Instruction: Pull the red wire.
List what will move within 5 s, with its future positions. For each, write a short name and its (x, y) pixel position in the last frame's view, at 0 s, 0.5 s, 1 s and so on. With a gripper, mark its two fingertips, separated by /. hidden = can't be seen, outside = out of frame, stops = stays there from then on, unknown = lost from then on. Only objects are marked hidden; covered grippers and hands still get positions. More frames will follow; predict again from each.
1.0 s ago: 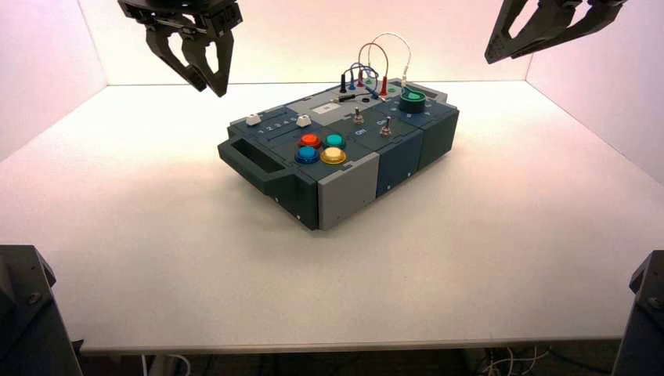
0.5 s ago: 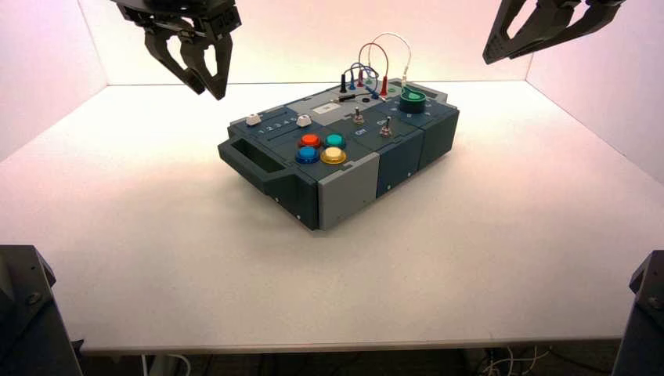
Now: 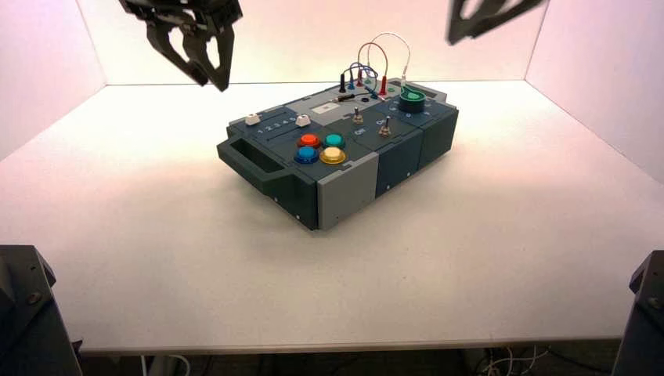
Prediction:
left gripper: (202, 85)/(223, 91) (200, 48)/(222, 53) (210, 46)/(232, 51) (212, 46)/(233, 52) (212, 49)/(233, 54) (212, 57)/(233, 63) (213, 63)/(234, 69) (213, 66)/(234, 72) (214, 71)/(234, 77) (215, 76)/(235, 82) (215, 80)/(235, 87)
right gripper: (450, 44)/(474, 37) (385, 60)/(403, 55) (383, 65)/(398, 61) (380, 82)/(395, 78) (378, 92)/(390, 88) (378, 92)/(386, 87) (386, 77)/(391, 73) (389, 72)/(399, 68) (394, 57)/(407, 53) (413, 53)/(426, 49) (439, 66)/(450, 62)

